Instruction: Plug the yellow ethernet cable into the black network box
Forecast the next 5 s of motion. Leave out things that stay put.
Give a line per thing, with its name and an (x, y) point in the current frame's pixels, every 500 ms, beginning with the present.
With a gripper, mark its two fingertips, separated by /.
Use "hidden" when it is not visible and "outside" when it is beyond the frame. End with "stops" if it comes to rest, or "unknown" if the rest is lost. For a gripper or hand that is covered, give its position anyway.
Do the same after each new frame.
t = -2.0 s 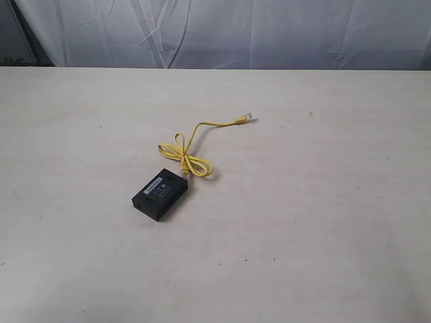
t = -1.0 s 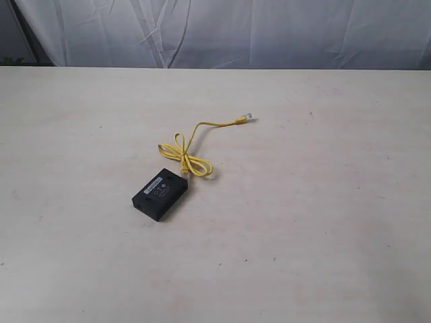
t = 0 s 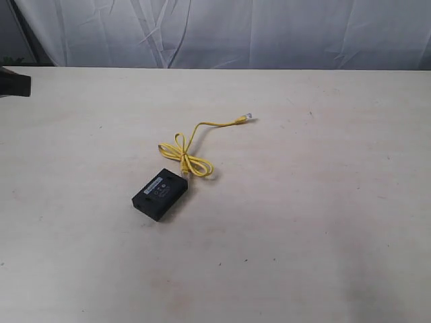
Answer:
yellow ethernet cable: (193, 151) (193, 151) (193, 151) (193, 151) (193, 151) (193, 151) (193, 151) (194, 152) (203, 158) (228, 158) (234, 158)
robot's left gripper: (20, 84)/(20, 84) (93, 121)/(93, 121) (121, 142)/(122, 142) (144, 173)/(145, 173) (144, 173)/(144, 173) (144, 173)/(144, 173) (144, 173)/(144, 173) (144, 173)/(144, 173) (144, 173)/(144, 173) (144, 172)/(144, 172) (161, 170)/(161, 170)
robot's right gripper: outside (410, 88)/(410, 88) (321, 81)/(321, 81) (268, 84)/(268, 84) (212, 100)/(251, 110) (220, 110)/(254, 120) (219, 114)/(251, 123) (219, 116)/(248, 124) (232, 114)/(233, 114) (271, 76)/(271, 76) (228, 89)/(250, 87)

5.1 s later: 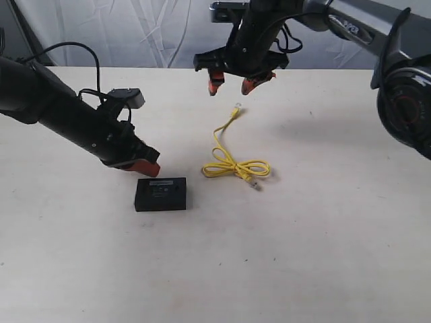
yellow ethernet cable: (234, 158) (234, 158) (234, 158) (254, 165) (301, 185) (357, 211) (344, 244) (329, 247) (325, 247) stops
robot's left gripper: (160, 175)/(160, 175) (157, 183)/(157, 183) (155, 185)/(155, 185) (154, 184)/(155, 184) (154, 184)/(155, 184) (154, 184)/(155, 184) (147, 196)/(148, 196) stops
robot's right gripper: (212, 93)/(244, 92) (220, 111)/(248, 112) (224, 112)/(244, 113) (234, 113)/(241, 113) (259, 81)/(267, 78) (283, 128)/(290, 122) (237, 212)/(242, 204) (222, 224)/(226, 216) (216, 239)/(231, 208) (241, 218)/(260, 194) (227, 241)/(242, 214)

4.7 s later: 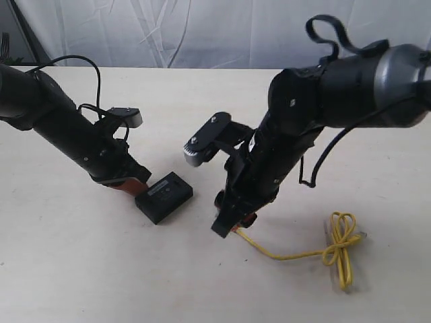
yellow ethernet cable: (323, 248) (324, 247) (326, 246) (331, 240) (299, 229) (286, 229) (280, 229) (277, 228) (276, 227) (276, 224) (278, 221)
robot's left gripper: (147, 198)/(148, 198) (147, 198)/(148, 198) (147, 198)/(148, 198) (149, 197)/(149, 197) (148, 183)/(148, 183) (155, 188)/(155, 189) stops
robot's right gripper: (223, 226)/(240, 200) (227, 241)/(242, 214) (227, 241)/(240, 217) (235, 229)/(239, 222) (207, 228)/(211, 221) (195, 225)/(199, 219) (188, 219)/(192, 214) (188, 222)/(192, 217) (185, 225)/(189, 220) (183, 213)/(188, 208) (184, 211)/(187, 205)

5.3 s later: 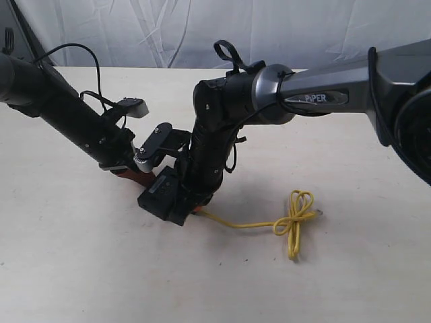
yellow ethernet cable: (279, 220) (280, 217) (288, 204) (297, 184) (301, 181) (301, 183) stops
black network box: (165, 193) (164, 192) (174, 191) (191, 192) (198, 198) (199, 201) stops
robot's left gripper: (158, 188)/(158, 188) (157, 187)/(157, 187) (162, 188)/(162, 188) (164, 189)/(164, 189) (164, 188)/(165, 188) (164, 188)/(165, 188) (168, 184)/(168, 184) (125, 123)/(125, 123) (72, 84)/(72, 84) (28, 67)/(28, 68) outside
robot's right gripper: (185, 211)/(188, 204) (182, 208)/(185, 202) (201, 201)/(202, 194) (225, 194)/(226, 188) (229, 205)/(229, 199) (232, 215)/(232, 204) (233, 198)/(234, 183) (330, 116)/(330, 116) (400, 116)/(400, 116) (430, 77)/(430, 77) outside

